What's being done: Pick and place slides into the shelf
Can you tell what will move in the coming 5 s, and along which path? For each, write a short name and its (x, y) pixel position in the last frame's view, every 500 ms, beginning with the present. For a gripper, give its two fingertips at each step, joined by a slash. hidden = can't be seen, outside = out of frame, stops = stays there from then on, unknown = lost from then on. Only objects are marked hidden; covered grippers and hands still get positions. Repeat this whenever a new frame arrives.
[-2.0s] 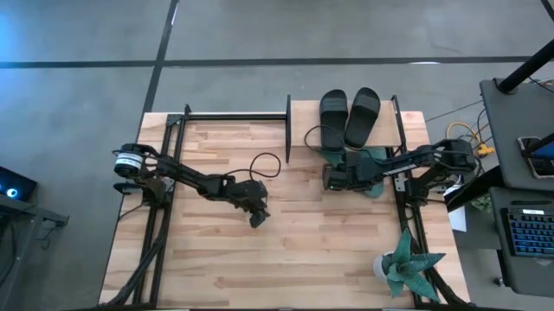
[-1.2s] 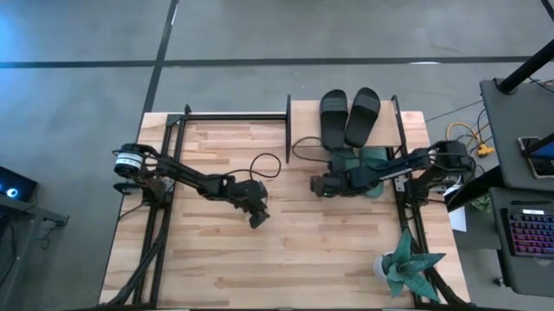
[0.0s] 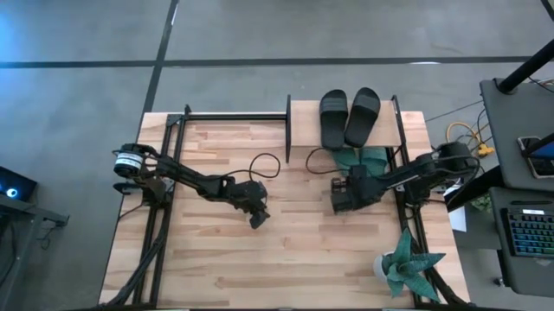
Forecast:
green slide sandal: (345, 156) (341, 155) (334, 153) stops
robot's right gripper: (352, 178)/(352, 178) (351, 174)/(351, 174) (335, 174)/(335, 174) (348, 193)/(348, 193) (374, 207)/(374, 207) (377, 195)/(377, 195) (363, 185)/(363, 185) (371, 175)/(371, 175) (370, 177)/(370, 177) (376, 181)/(376, 181) (376, 181)/(376, 181)

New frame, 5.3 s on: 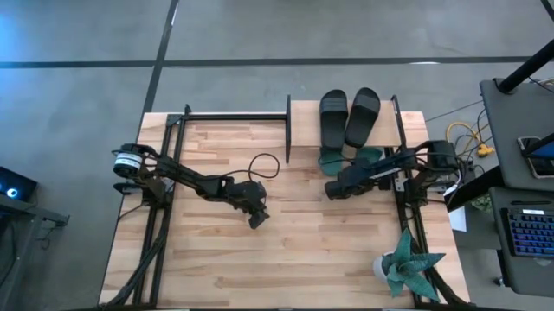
robot's right gripper: (365, 177)/(366, 177) (376, 170)/(376, 170) (364, 173)/(365, 173) (364, 177)/(364, 177) (377, 182)/(377, 182) (377, 184)/(377, 184) (363, 187)/(365, 187) (369, 189)/(378, 185) (368, 193)/(375, 190) (374, 192)/(377, 191) (373, 188)/(374, 188)

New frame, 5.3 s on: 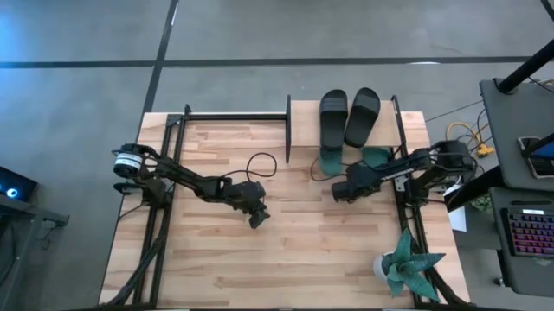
green slide sandal: (373, 168) (368, 164) (366, 163) (364, 162) (362, 162) stops
robot's right gripper: (367, 184)/(368, 183) (353, 175)/(353, 174) (352, 176)/(353, 175) (347, 177)/(348, 177) (350, 182)/(355, 178) (350, 184)/(355, 183) (359, 180)/(359, 180) (363, 180)/(363, 180) (370, 180)/(370, 180) (371, 172)/(371, 172) (364, 168)/(364, 168)

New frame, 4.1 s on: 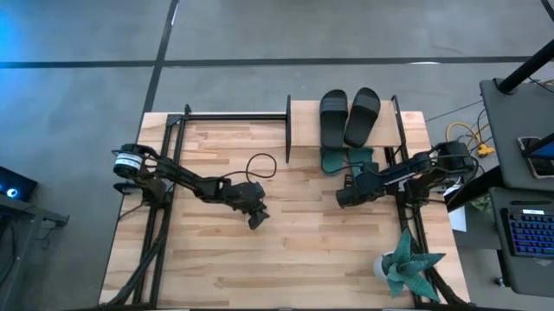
green slide sandal: (361, 161) (361, 159) (361, 158) (361, 158) (361, 158) (361, 157) (360, 155) (358, 154) (355, 153) stops
robot's right gripper: (371, 179)/(371, 179) (371, 170)/(371, 170) (363, 172)/(363, 172) (374, 189)/(375, 189) (370, 194)/(370, 194) (374, 189)/(374, 189) (370, 182)/(370, 182) (367, 176)/(367, 176) (364, 175)/(364, 175) (357, 174)/(357, 174) (360, 174)/(360, 174)

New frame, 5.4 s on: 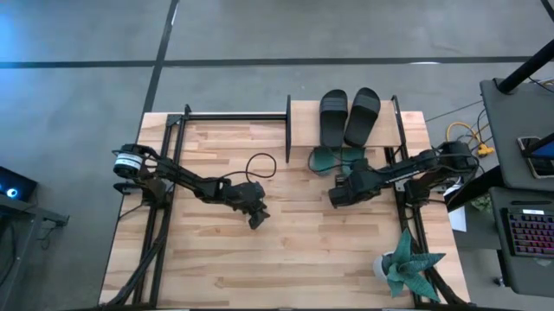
robot's right gripper: (363, 174)/(363, 174) (329, 178)/(329, 178) (323, 179)/(323, 179) (331, 179)/(331, 179) (339, 179)/(339, 179) (331, 172)/(331, 172) (319, 178)/(319, 178) (317, 175)/(317, 175) (333, 172)/(333, 172) (342, 179)/(342, 179) (358, 185)/(358, 185)

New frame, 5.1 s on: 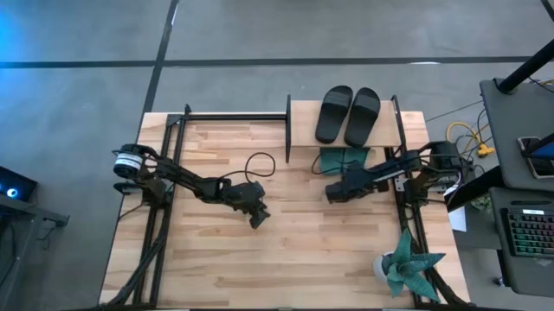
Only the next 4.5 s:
robot's right gripper: (361, 185)/(361, 185) (368, 176)/(368, 176) (363, 168)/(363, 168) (356, 170)/(356, 170) (360, 169)/(360, 169) (365, 167)/(365, 167) (371, 163)/(371, 163) (370, 181)/(370, 181) (372, 178)/(372, 178) (369, 175)/(369, 175)

